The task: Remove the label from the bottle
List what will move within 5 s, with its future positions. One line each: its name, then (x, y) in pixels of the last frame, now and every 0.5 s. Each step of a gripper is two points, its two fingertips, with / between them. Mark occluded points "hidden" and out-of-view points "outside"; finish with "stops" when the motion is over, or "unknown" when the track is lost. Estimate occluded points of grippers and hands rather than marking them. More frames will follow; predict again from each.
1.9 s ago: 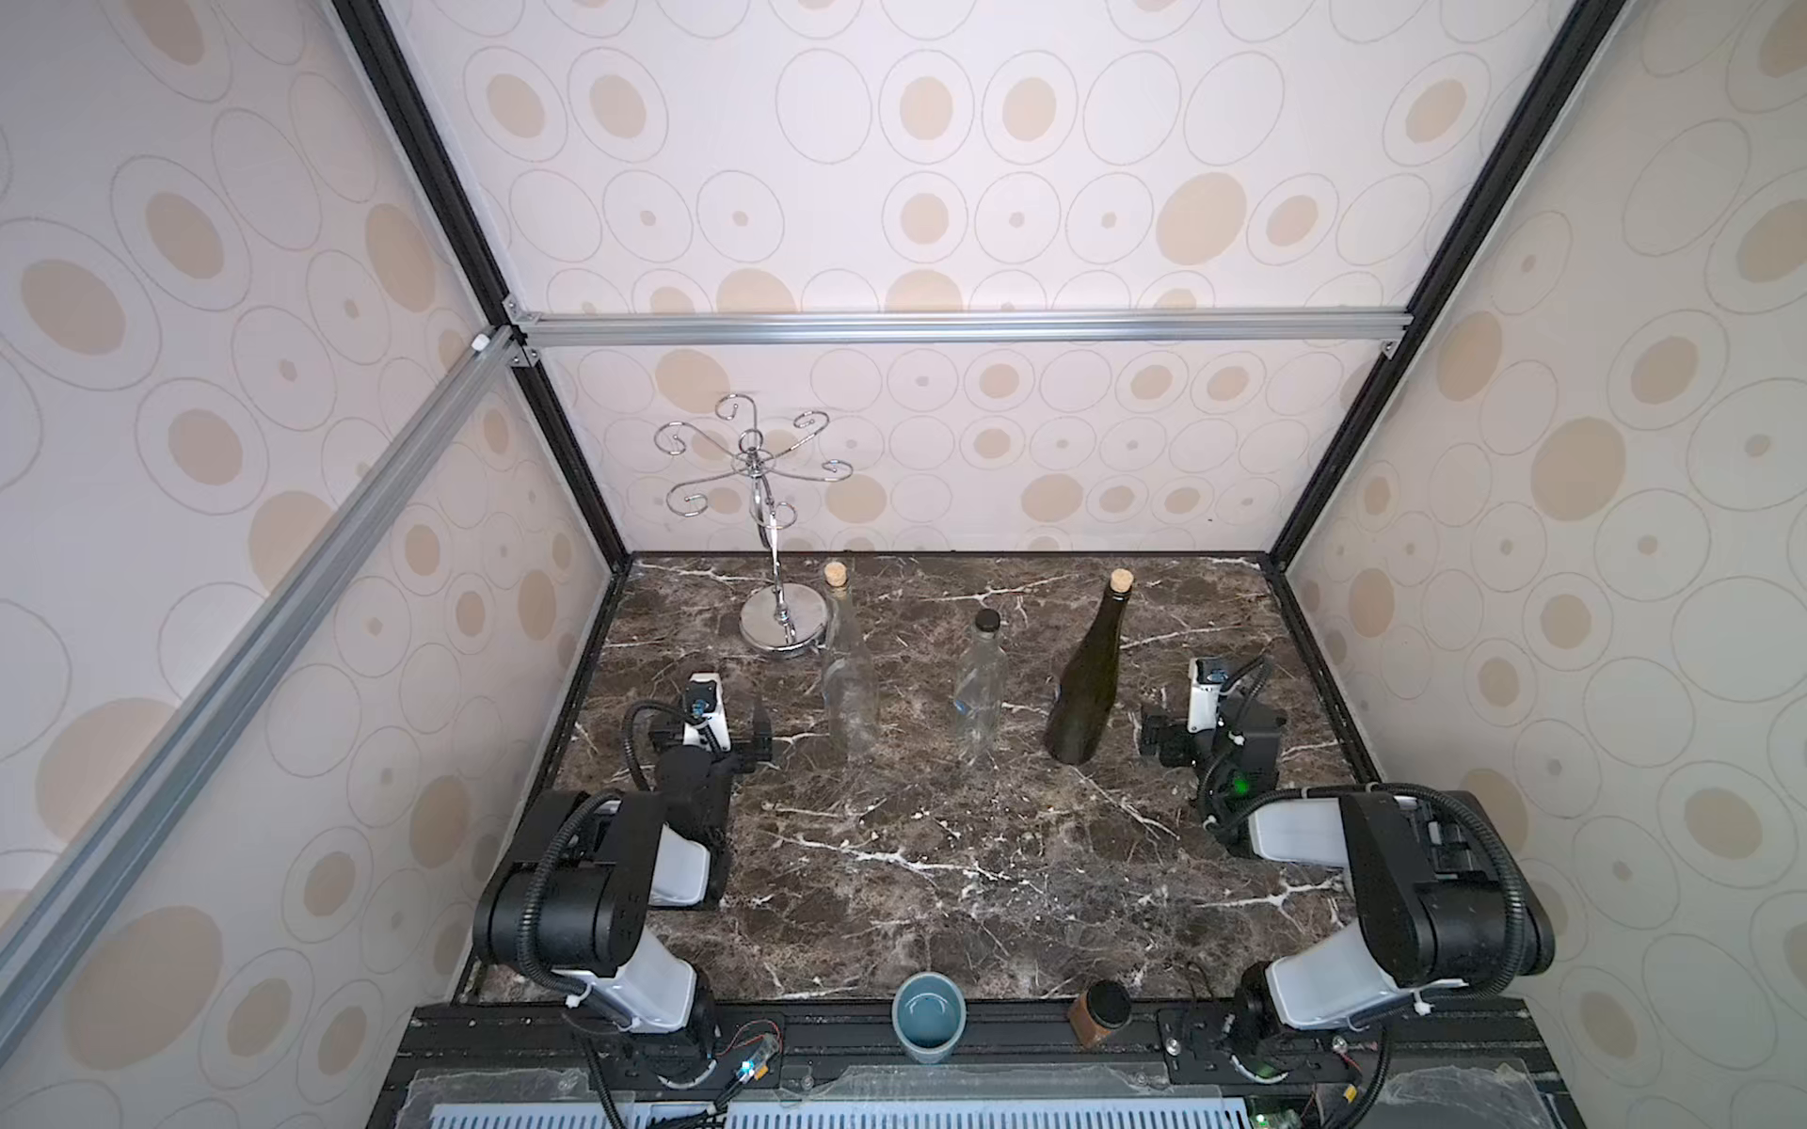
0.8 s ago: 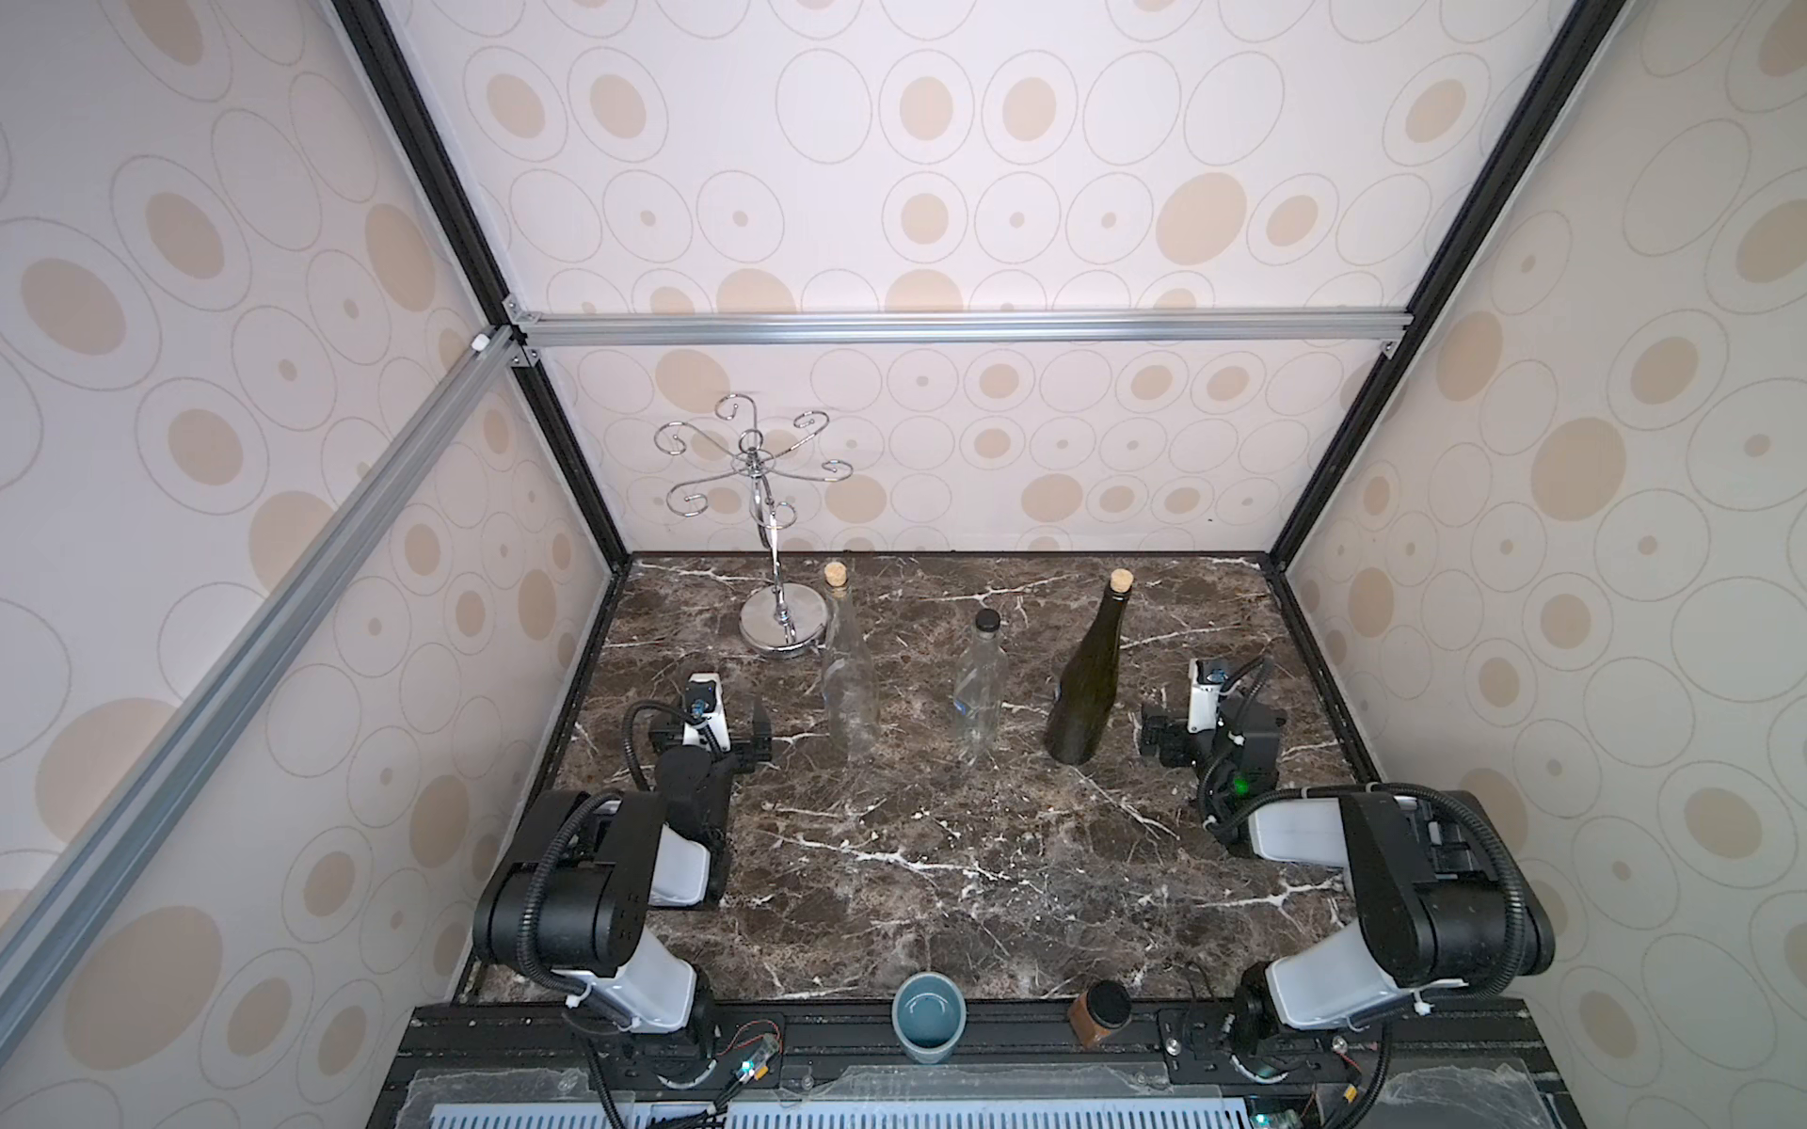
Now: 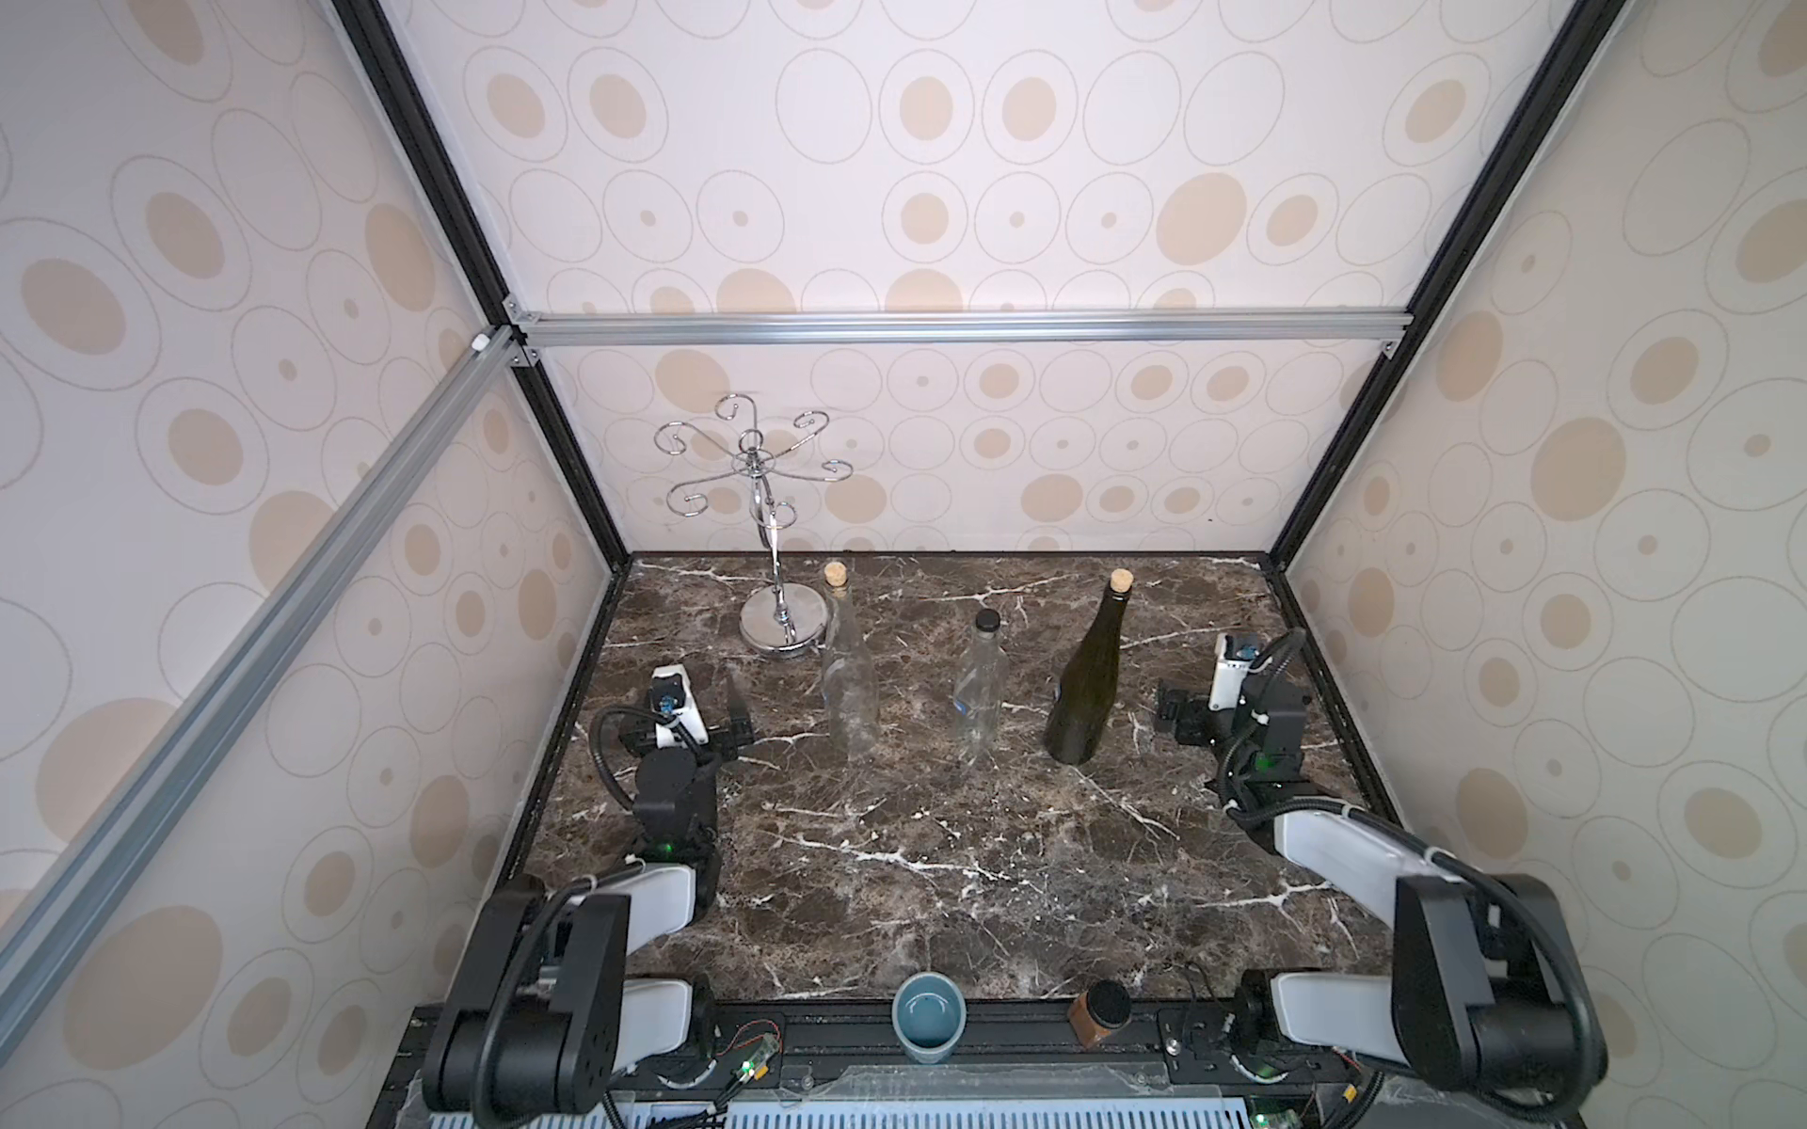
dark green wine bottle: (1087, 680) (1087, 680) (1087, 680) (1087, 680) (1087, 680) (1087, 680) (1087, 680) (1070, 705) (1037, 736) (1013, 759) (1008, 762)
robot's left gripper: (649, 692)/(728, 679) (639, 656)/(719, 635) (676, 651)/(747, 634) (699, 632)/(765, 619) (728, 630)/(793, 621) (732, 633)/(798, 624) (731, 633)/(797, 624) (740, 634)/(806, 628) (780, 604)/(847, 612) (849, 612)/(912, 642) (865, 618)/(928, 651)
robot's right gripper: (1173, 679)/(1245, 683) (1193, 685)/(1270, 698) (1192, 693)/(1256, 694) (1116, 639)/(1166, 628) (1093, 603)/(1141, 592) (1090, 602)/(1129, 593) (1098, 599)/(1119, 594) (1078, 617)/(1097, 608) (1039, 656)/(1055, 641) (1001, 690)/(1015, 673) (995, 692)/(1011, 673)

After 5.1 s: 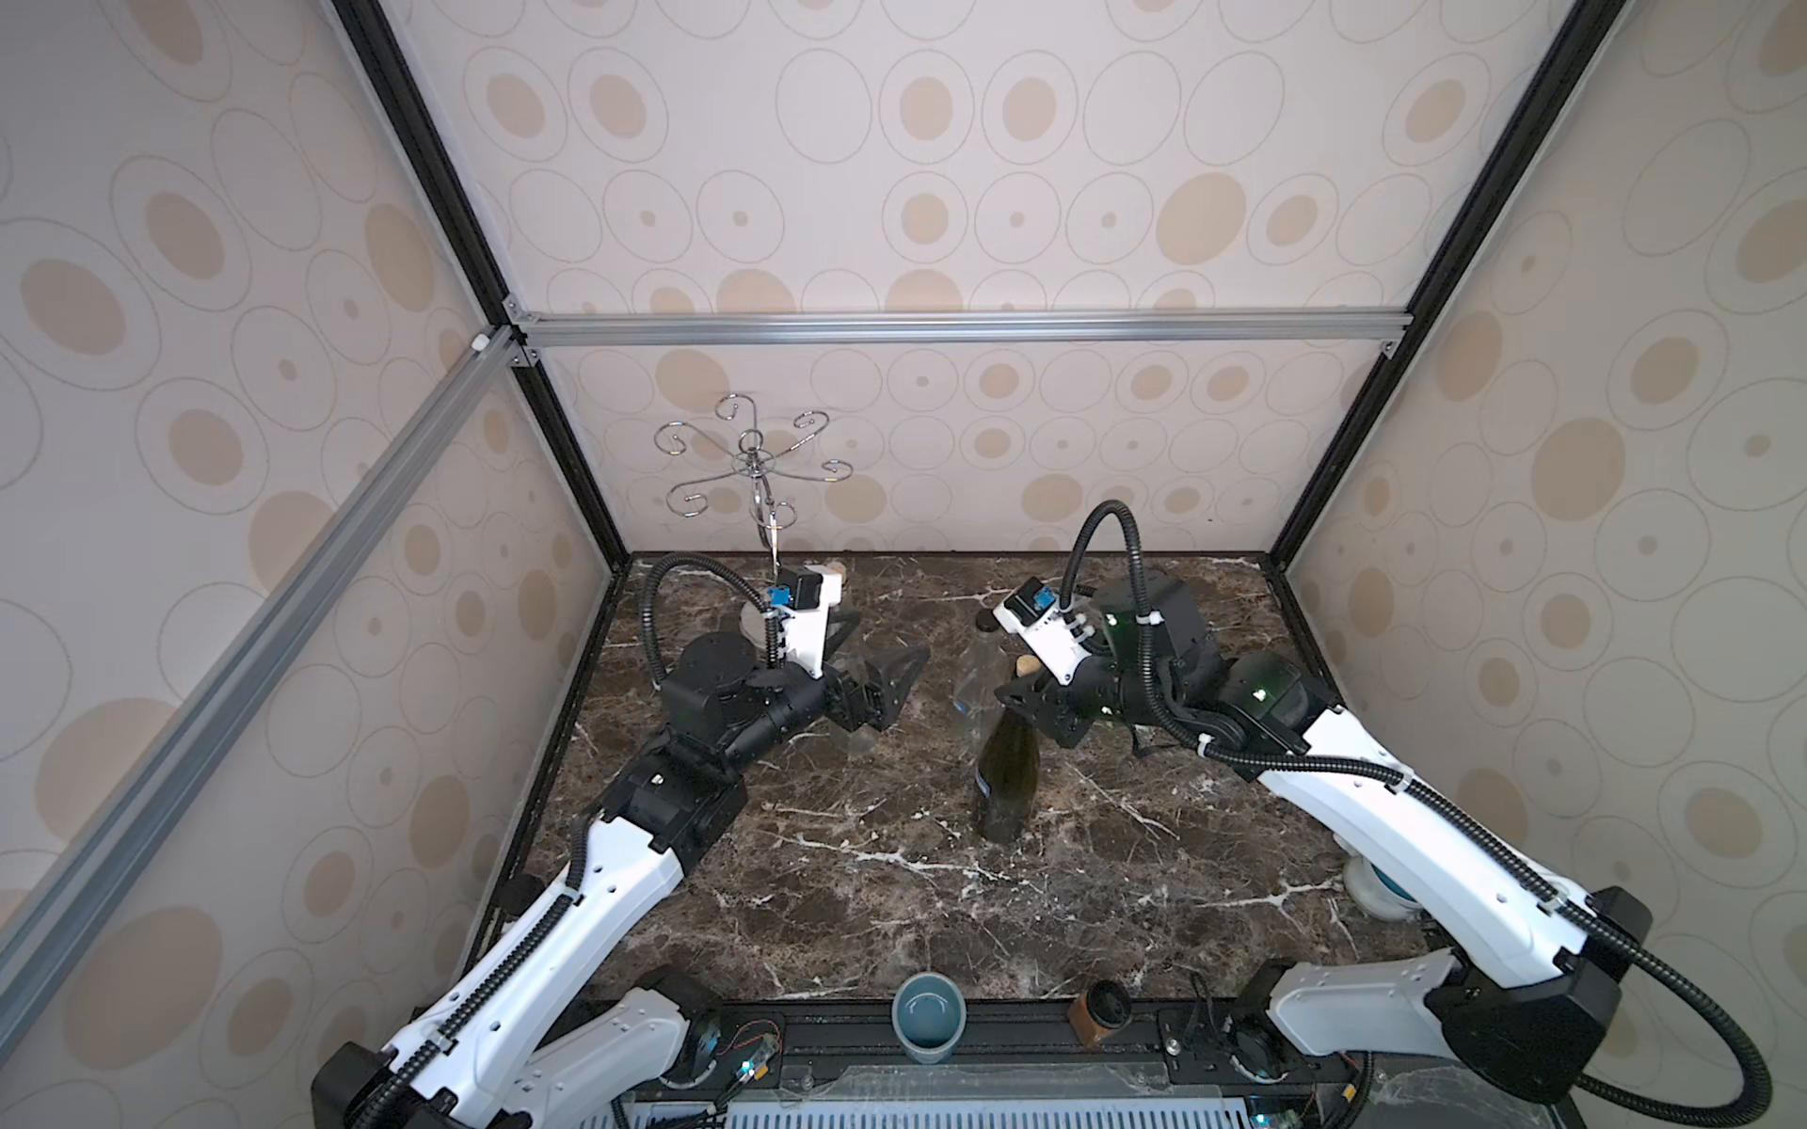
robot's left gripper: (865, 618)/(928, 652) (885, 636)/(943, 679) (959, 651)/(1005, 717) (996, 663)/(1032, 717) (1016, 670)/(1044, 713) (1028, 672)/(1046, 700) (1022, 662)/(1036, 681) (990, 653)/(1010, 668) (986, 646)/(1009, 658) (980, 659)/(1004, 670) (949, 624)/(1032, 669)
robot's right gripper: (991, 689)/(1012, 666) (1000, 677)/(1036, 638) (1105, 617)/(1154, 603) (1120, 647)/(1179, 641) (1124, 653)/(1181, 649) (1122, 658)/(1177, 654) stops

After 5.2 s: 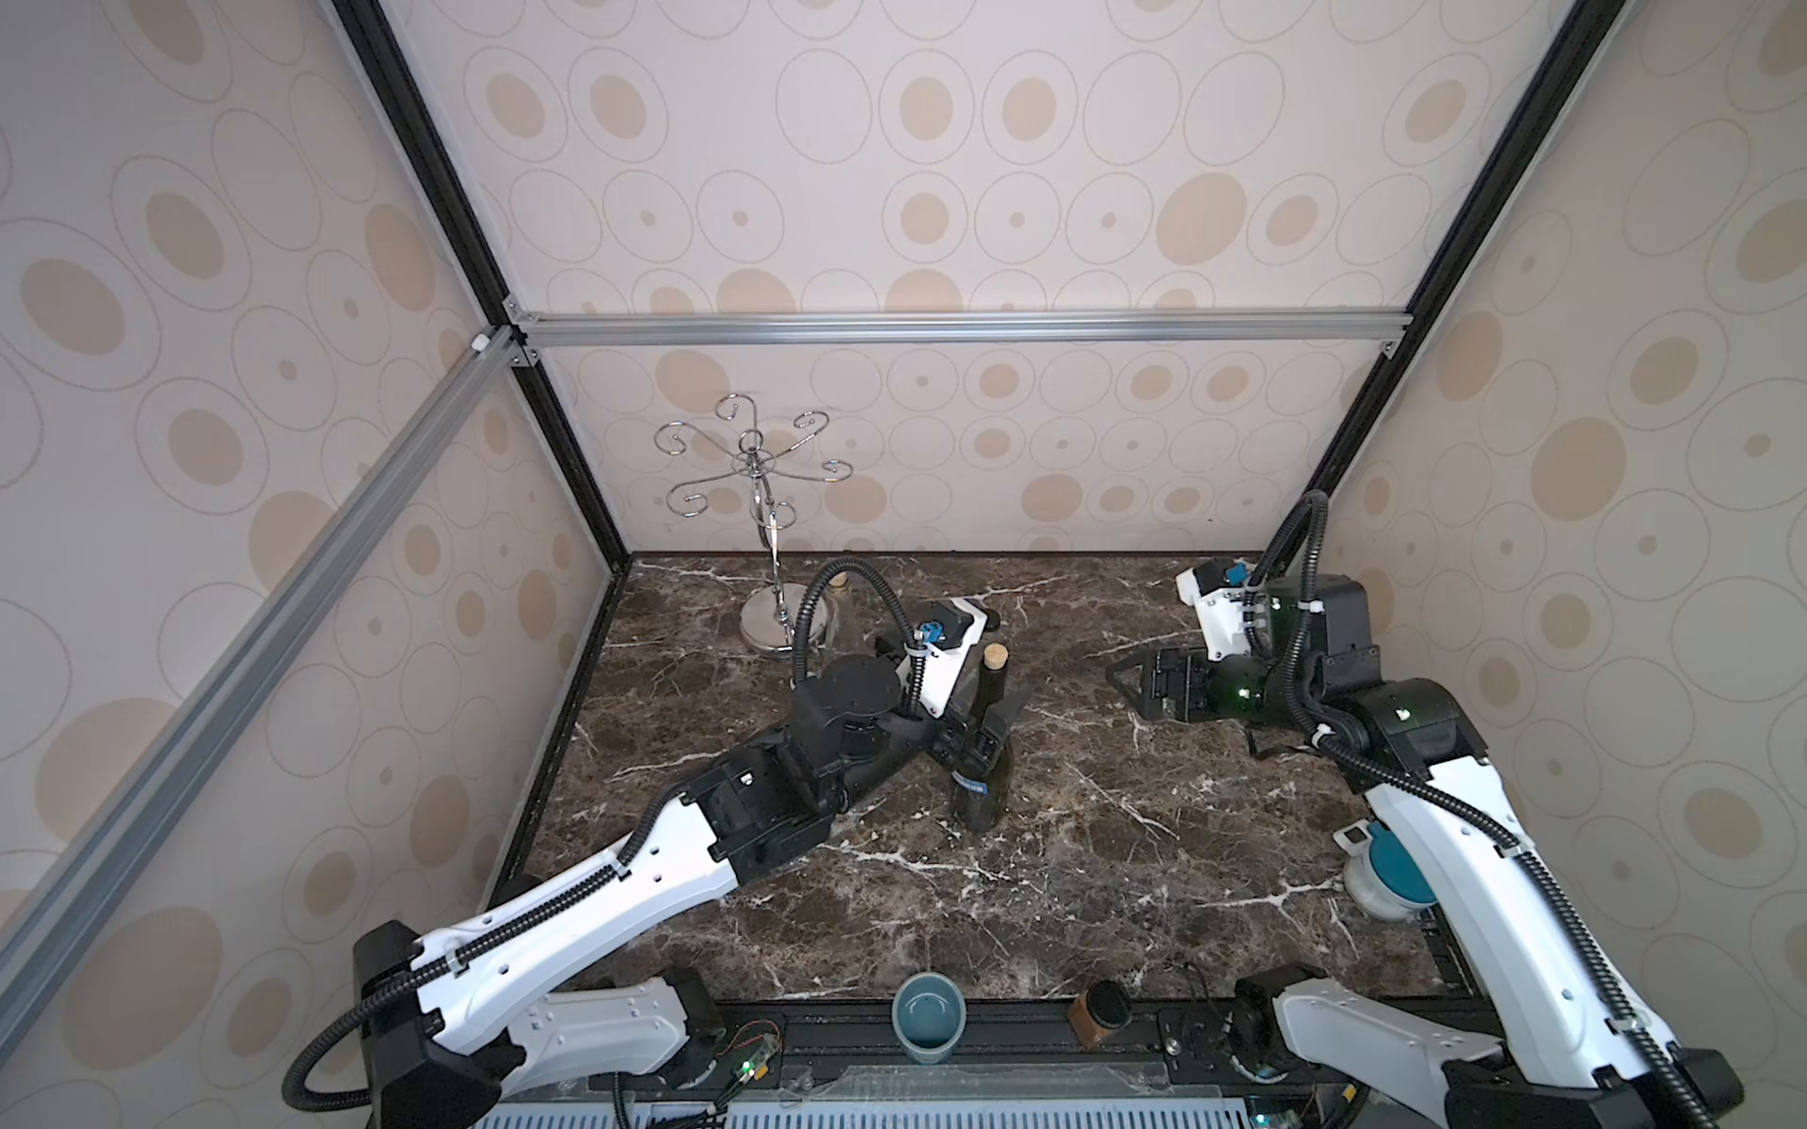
robot's left gripper: (947, 635)/(1024, 690) (934, 637)/(989, 697) (976, 660)/(1013, 718) (983, 662)/(1016, 716) (988, 667)/(1014, 710) (997, 667)/(1009, 685) (992, 661)/(1006, 679) (989, 658)/(1006, 675) stops
robot's right gripper: (1107, 669)/(1169, 663) (1107, 693)/(1168, 686) (1108, 693)/(1164, 688) (1108, 700)/(1162, 696) (1109, 699)/(1163, 695) (1103, 702)/(1154, 696) (1091, 701)/(1137, 689) (1092, 701)/(1141, 689) (1093, 699)/(1153, 687) stops

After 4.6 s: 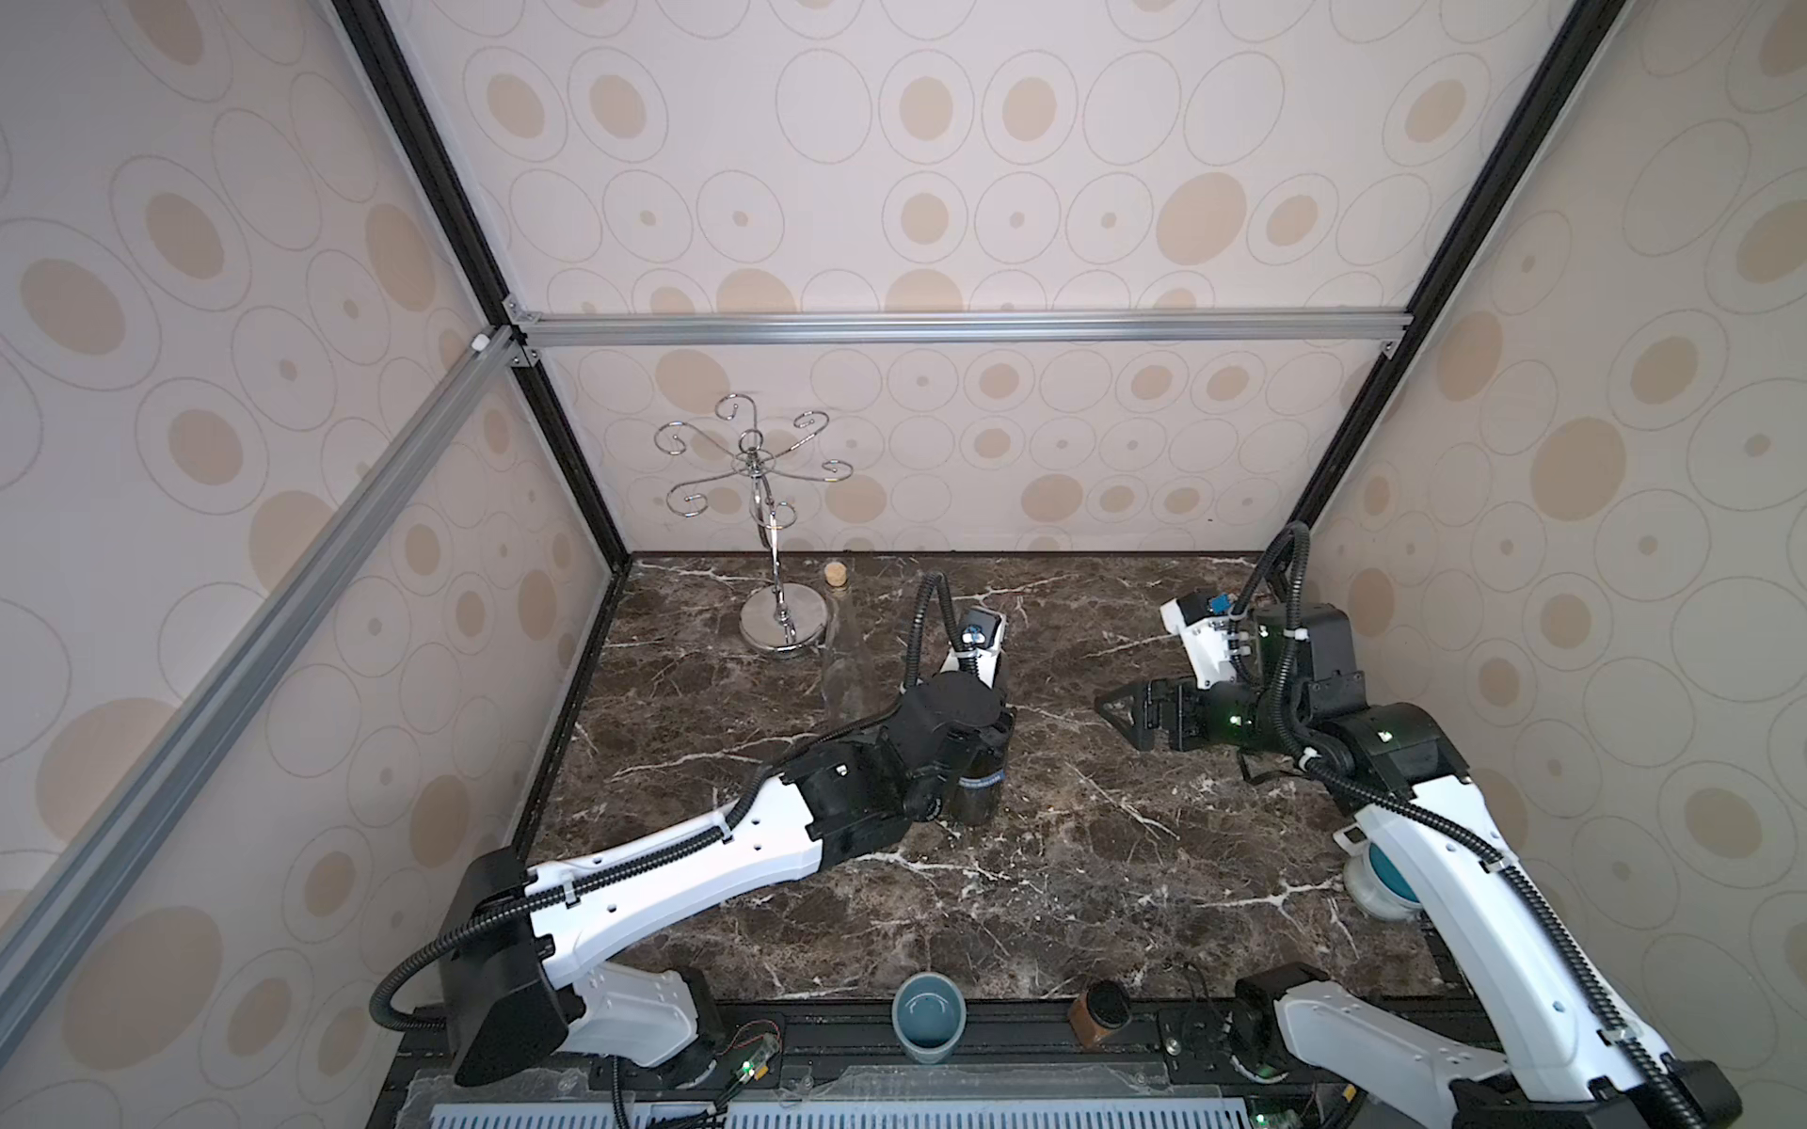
robot's left gripper: (979, 664)/(1003, 672) (973, 647)/(1022, 660) (935, 620)/(1024, 652) (939, 630)/(1006, 687) (955, 647)/(1010, 705) (967, 658)/(1007, 702) (975, 665)/(1007, 702) (989, 669)/(1005, 688) (967, 652)/(987, 666) (966, 666)/(991, 674) (980, 672)/(1005, 679)

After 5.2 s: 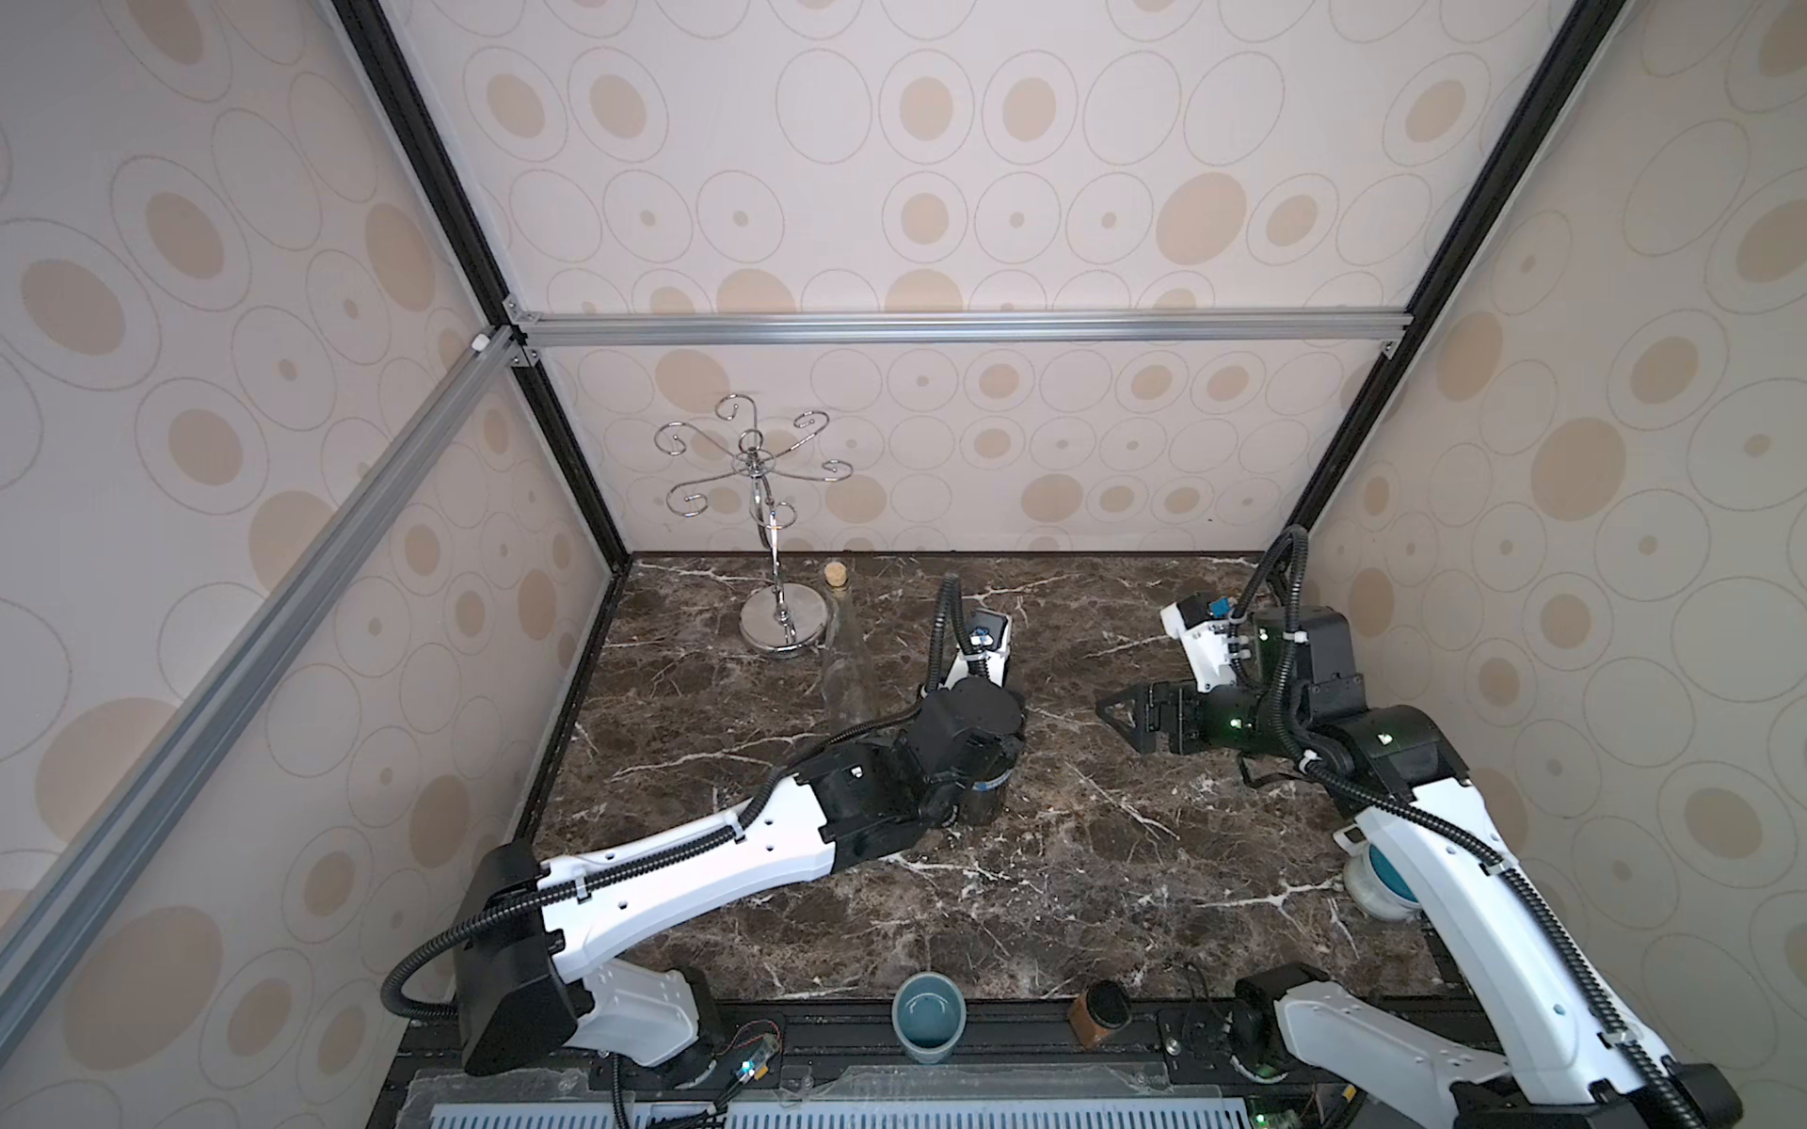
dark green wine bottle: (982, 742) (982, 742) (982, 742) (982, 742) (982, 742) (980, 740) (970, 730) (950, 724) (968, 729) (977, 736) (981, 741)
robot's left gripper: (977, 667)/(1017, 679) (936, 648)/(1020, 683) (935, 650)/(995, 706) (971, 663)/(1014, 719) (988, 654)/(1021, 700) (997, 663)/(1014, 687) (977, 651)/(994, 667) (953, 644)/(975, 657) (973, 654)/(997, 664) (973, 662)/(997, 671) (966, 642)/(1027, 665)
robot's right gripper: (1097, 705)/(1154, 695) (1102, 720)/(1163, 709) (1103, 730)/(1161, 720) (1060, 786)/(1111, 765) (1037, 781)/(1083, 759) (1029, 777)/(1073, 755) (1020, 776)/(1066, 753) (1011, 771)/(1058, 747) (1017, 759)/(1067, 734) (1034, 755)/(1086, 734) (1047, 756)/(1102, 735)

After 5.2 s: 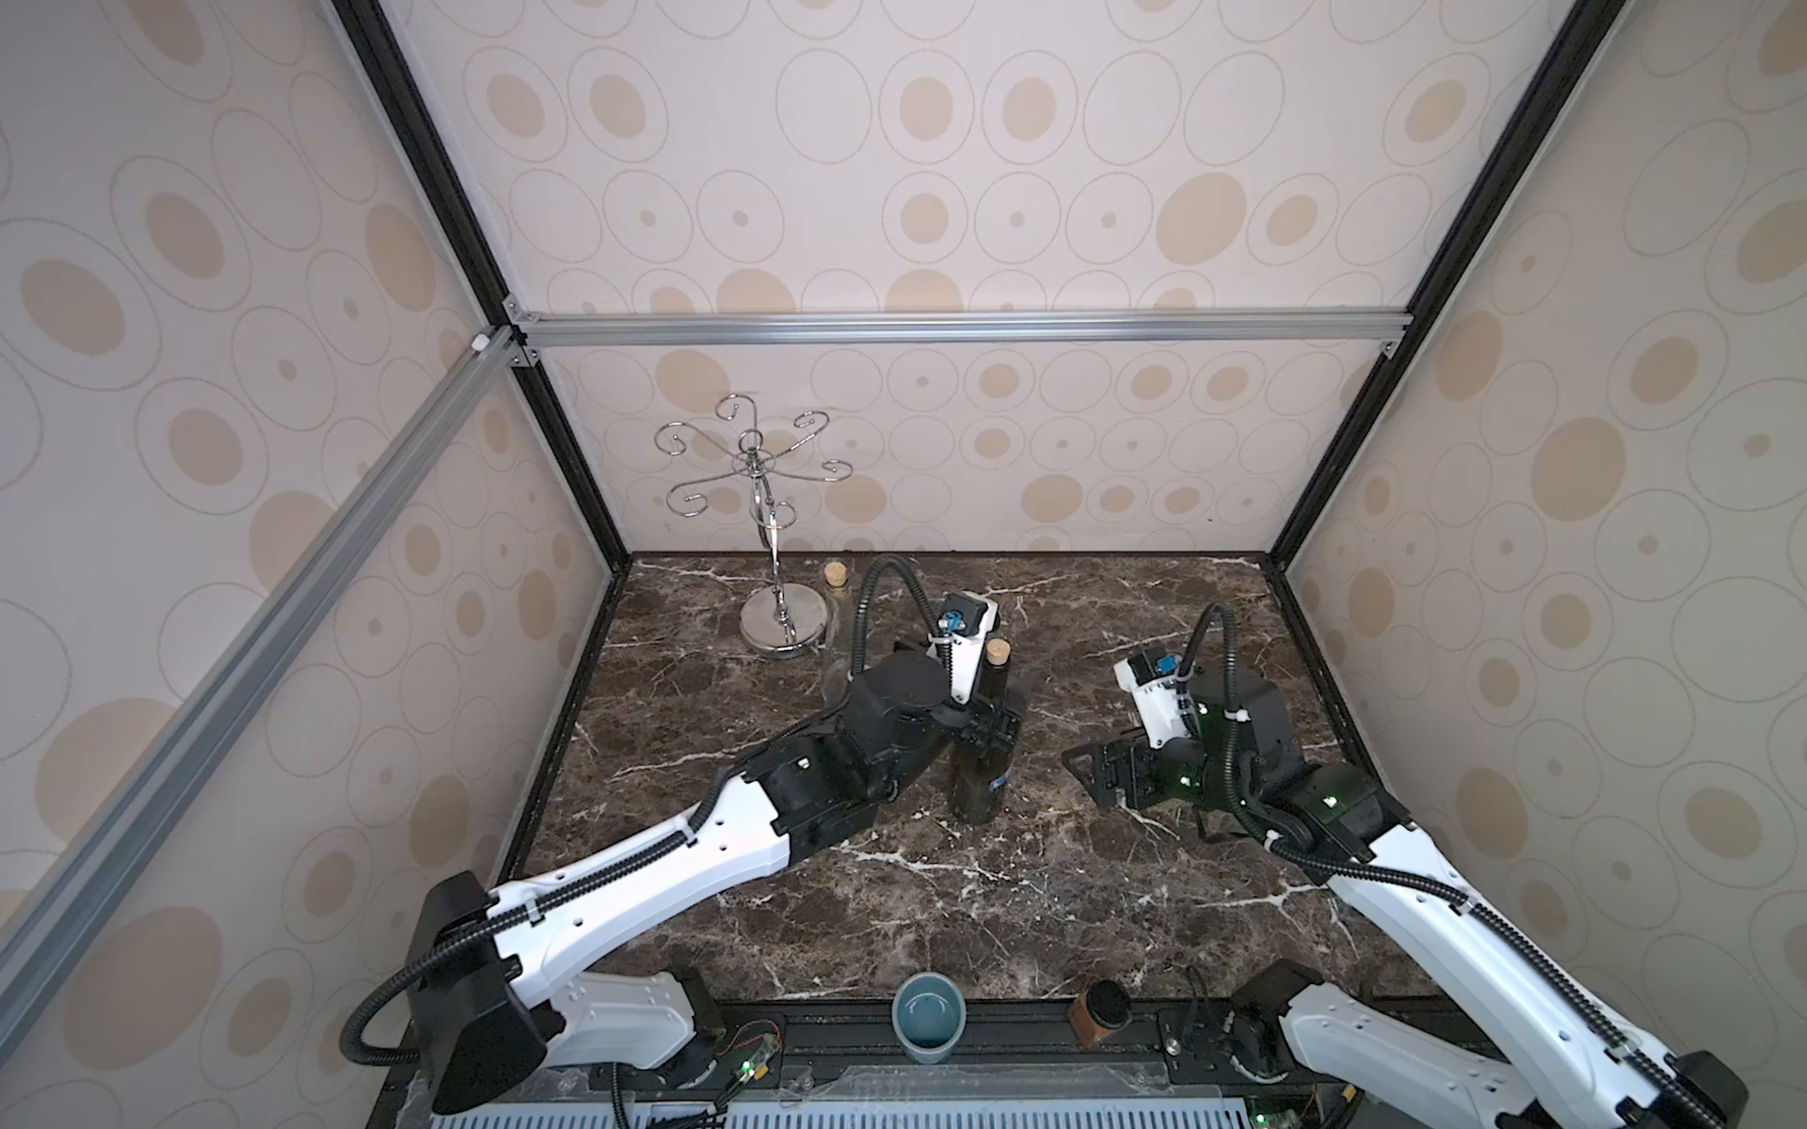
robot's left gripper: (957, 639)/(1035, 676) (931, 643)/(993, 699) (982, 667)/(1021, 717) (997, 664)/(1020, 695) (993, 662)/(1009, 679) stops
robot's right gripper: (1062, 754)/(1118, 735) (1086, 777)/(1141, 758) (1082, 778)/(1133, 760) (1064, 773)/(1110, 754) (1025, 779)/(1065, 757) (995, 784)/(1029, 766) (984, 779)/(1014, 765) (988, 769)/(1008, 761) (992, 765)/(1003, 761) (998, 765)/(1003, 764) (1009, 766)/(1020, 762)

